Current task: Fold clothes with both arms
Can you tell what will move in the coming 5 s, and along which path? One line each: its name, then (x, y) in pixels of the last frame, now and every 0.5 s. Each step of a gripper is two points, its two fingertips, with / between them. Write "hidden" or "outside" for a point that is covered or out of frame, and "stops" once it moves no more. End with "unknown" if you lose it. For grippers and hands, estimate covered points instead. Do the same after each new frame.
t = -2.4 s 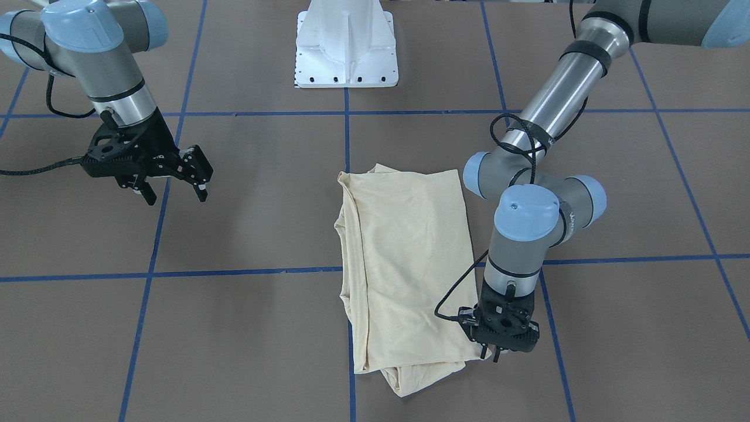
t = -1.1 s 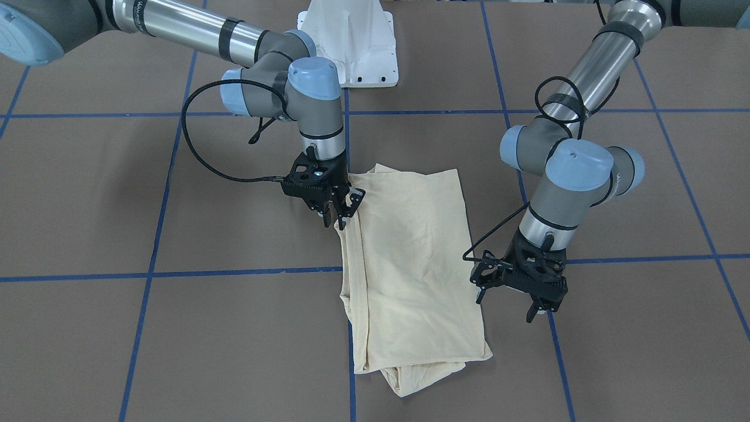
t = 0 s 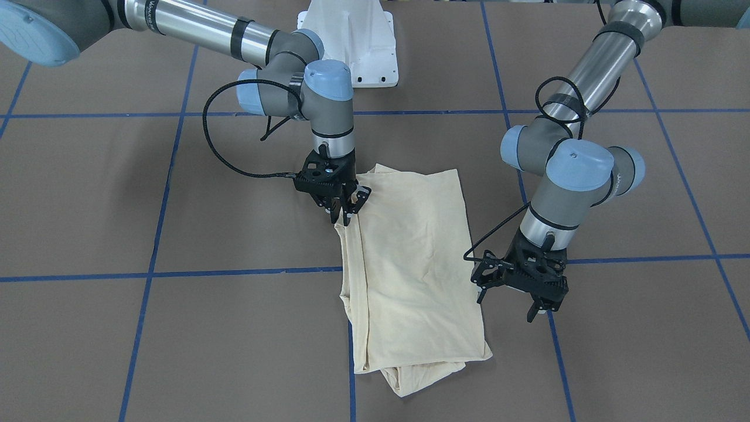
cream cloth garment: (411, 275) (409, 275) (399, 268) (374, 251) (361, 241) stops
robot's right gripper: (347, 224)/(336, 222) (343, 222)/(342, 222) (315, 212)/(314, 212) (294, 190)/(293, 190) (299, 187)/(290, 186) (315, 186)/(277, 184) (314, 180)/(275, 179) (302, 185)/(266, 185) (255, 193)/(216, 193) (269, 199)/(226, 199) (302, 242)/(258, 239)

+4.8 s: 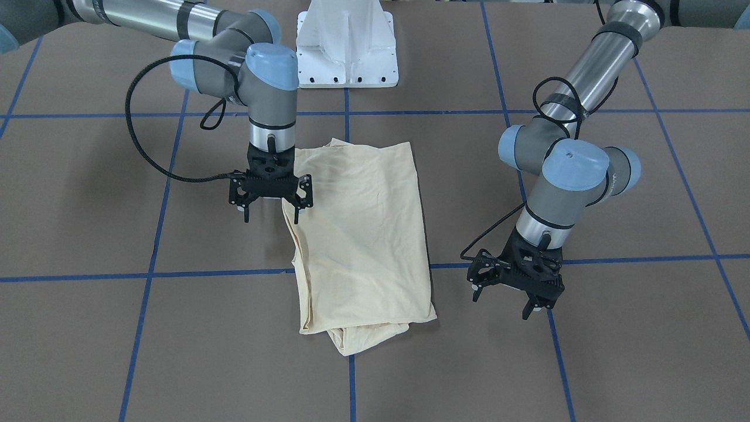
robot's left gripper: (522, 316)/(476, 300) (521, 316)/(476, 299) (520, 316)/(475, 299) (517, 314)/(473, 297) (511, 309)/(466, 293) (474, 232)/(434, 218) (437, 163)/(401, 155) (420, 158)/(398, 154) (415, 159)/(394, 157) (405, 153)/(392, 153) (395, 150)/(394, 150)
robot's right gripper: (294, 223)/(251, 222) (302, 251)/(259, 247) (300, 258)/(257, 253) (266, 268)/(222, 263) (266, 252)/(219, 250) (265, 198)/(219, 196) (257, 179)/(216, 181) (256, 178)/(216, 180) (257, 178)/(216, 180) (257, 178)/(217, 180) (266, 174)/(226, 177)

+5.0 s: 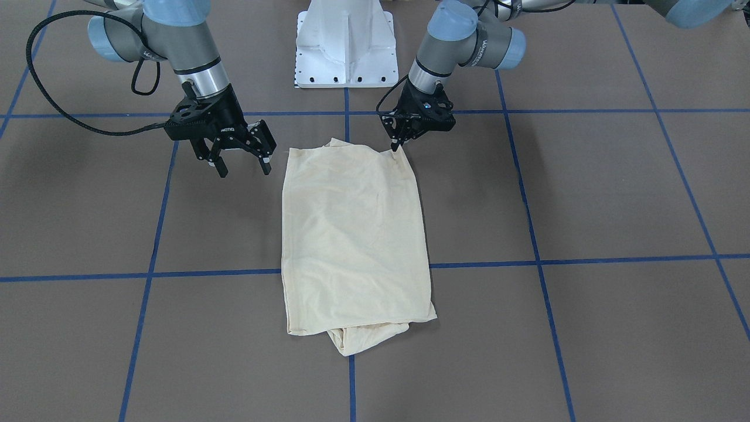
cream cloth garment: (356, 243) (356, 243) (356, 243) (356, 243) (356, 243) (356, 243) (356, 243) (356, 242) (356, 241) (355, 239) (350, 216)
robot's left gripper: (395, 150)/(394, 150) (395, 151)/(394, 151) (396, 151)/(395, 151) (396, 151)/(395, 151) (395, 151)/(394, 151) (396, 151)/(395, 151) (396, 151)/(395, 151) (396, 150)/(395, 150) (394, 150)/(394, 150) (391, 142)/(390, 142) (380, 91)/(379, 91)
robot's right gripper: (267, 174)/(227, 176) (298, 162)/(261, 157) (319, 148)/(292, 139) (326, 155)/(302, 146) (326, 162)/(305, 153) (330, 163)/(310, 155) (331, 166)/(314, 159) (326, 165)/(324, 164) (324, 168)/(323, 167) (322, 161)/(321, 161) (313, 95)/(312, 94)

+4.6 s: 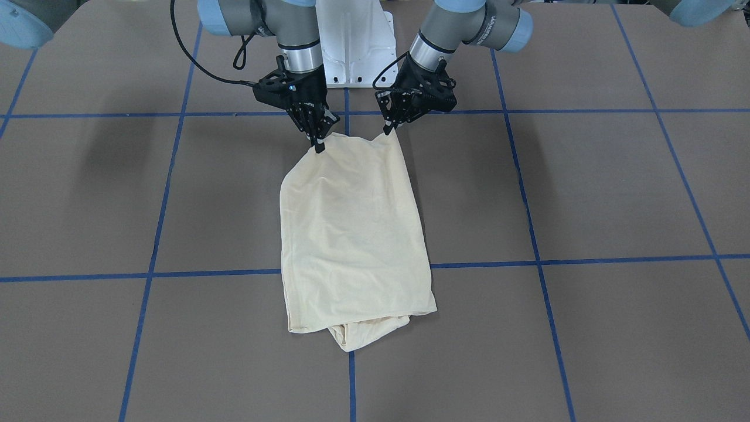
cream cloth garment: (355, 239) (348, 208) (341, 177) (340, 183) (340, 197) (340, 207) (339, 210) (338, 213) stops
robot's left gripper: (388, 135)/(387, 135) (380, 74)/(380, 73) (386, 84)/(384, 83) (391, 148)/(390, 148) (395, 204)/(394, 204) (401, 223)/(399, 223) (403, 229)/(399, 229) (435, 229)/(398, 221) (445, 229)/(403, 219) stops
robot's right gripper: (320, 152)/(319, 152) (311, 81)/(309, 81) (307, 103)/(305, 103) (310, 160)/(309, 160) (314, 203)/(312, 203) (314, 229)/(312, 229) (318, 248)/(304, 244) (347, 231)/(307, 222) (347, 220)/(308, 211) (323, 256)/(281, 248) (307, 299)/(263, 292)

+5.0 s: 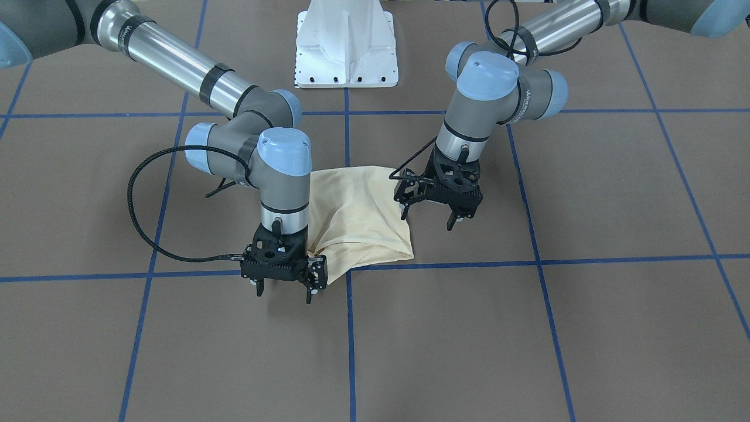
robot's left gripper: (447, 229)/(404, 219) (460, 210)/(418, 199) (544, 180)/(499, 166) (708, 165)/(650, 150) outside outside outside outside stops
robot's right gripper: (308, 299)/(263, 293) (297, 289)/(251, 285) (166, 237)/(113, 239) outside outside outside outside stops

